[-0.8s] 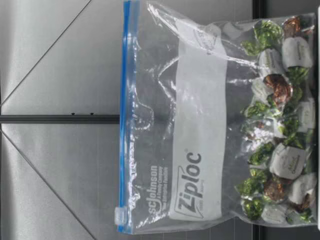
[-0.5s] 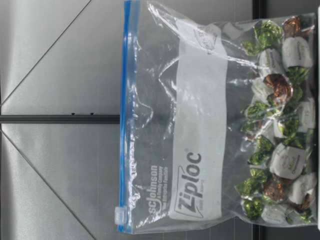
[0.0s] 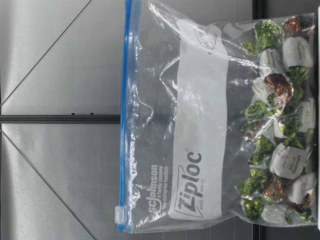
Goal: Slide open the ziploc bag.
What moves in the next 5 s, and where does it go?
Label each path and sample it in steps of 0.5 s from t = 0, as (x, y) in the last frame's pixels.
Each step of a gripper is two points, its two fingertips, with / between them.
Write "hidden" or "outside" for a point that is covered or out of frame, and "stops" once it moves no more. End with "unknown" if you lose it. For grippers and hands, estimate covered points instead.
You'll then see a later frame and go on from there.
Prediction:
clear Ziploc bag of candies: (214, 120) (214, 120) (214, 122) (215, 124) (216, 125) (217, 126) (219, 126) (221, 125) (221, 123) (220, 119) (220, 119)
robot's left gripper: outside outside (149, 228)/(135, 238) (127, 231)/(126, 231) (133, 233)/(132, 233) (136, 234)/(136, 234) (144, 238)/(144, 238) (156, 237)/(156, 237) (158, 239)/(158, 239) (162, 235)/outside (94, 227)/outside
robot's right gripper: outside outside (27, 209)/(54, 195) (97, 227)/(114, 210) (121, 221)/(130, 212) (131, 203)/(134, 201) (135, 125)/(137, 126) (136, 29)/(139, 33) outside outside/(132, 7) (61, 25)/(84, 40)

